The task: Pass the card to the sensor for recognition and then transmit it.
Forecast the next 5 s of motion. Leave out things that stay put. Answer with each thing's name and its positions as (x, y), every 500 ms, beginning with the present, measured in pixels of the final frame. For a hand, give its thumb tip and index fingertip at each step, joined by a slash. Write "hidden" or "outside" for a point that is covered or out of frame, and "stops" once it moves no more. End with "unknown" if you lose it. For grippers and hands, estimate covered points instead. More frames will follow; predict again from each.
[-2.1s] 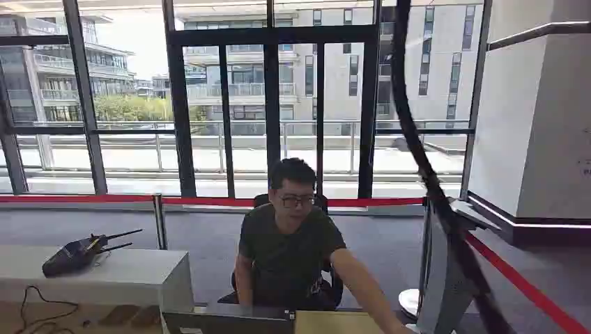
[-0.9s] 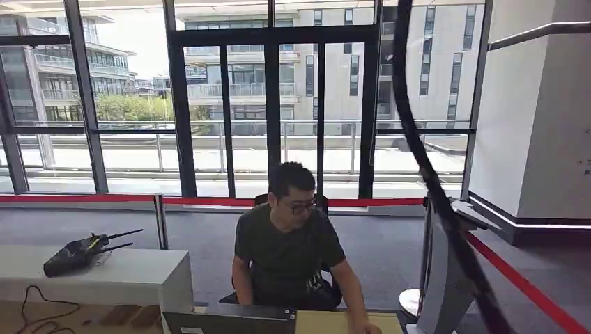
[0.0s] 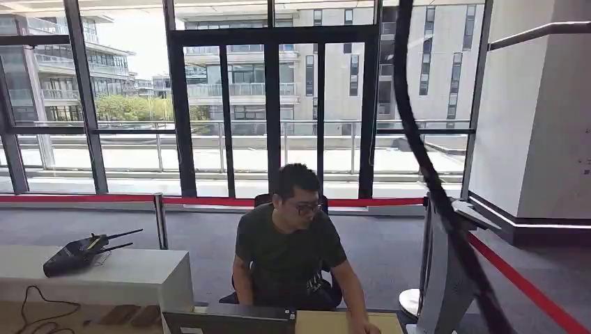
five-fingered robot hand: outside outside outside outside outside outside (358, 328)/(359, 297) (336, 332)/(335, 301) (342, 333)/(339, 309) (365, 333)/(357, 311) outside
human hand on the right: (356, 333)/(371, 333) (356, 333)/(371, 333) (356, 333)/(371, 333) (356, 333)/(371, 333) (356, 333)/(371, 333) (355, 329)/(369, 330) (347, 315)/(359, 322) (329, 332)/(338, 333) (330, 328)/(338, 331) (326, 314)/(332, 318) (315, 317)/(324, 327)

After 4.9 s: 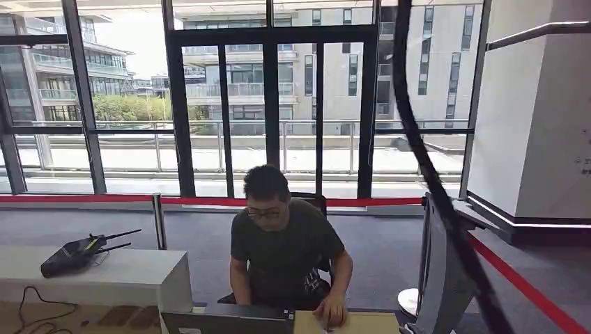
human hand on the right: (316, 315)/(324, 326) (314, 326)/(325, 333) stops

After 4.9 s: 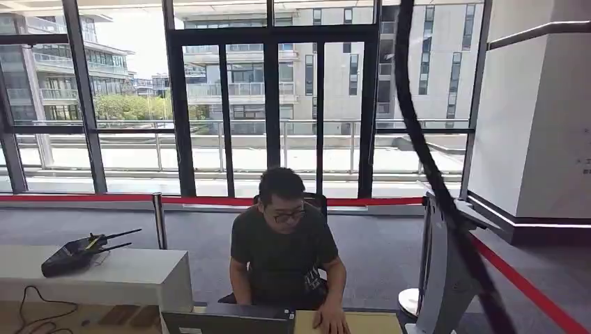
five-fingered robot hand: outside outside outside outside outside outside (356, 313)/(358, 280) (347, 319)/(347, 291) (333, 328)/(329, 309) outside outside
human hand on the right: (314, 327)/(325, 333) (314, 327)/(325, 333) (314, 327)/(325, 333) (314, 327)/(325, 333) (314, 327)/(325, 333) (315, 325)/(326, 332) (319, 308)/(330, 313) (325, 300)/(335, 304) (332, 299)/(340, 301) (334, 305)/(343, 308) (333, 315)/(343, 321)

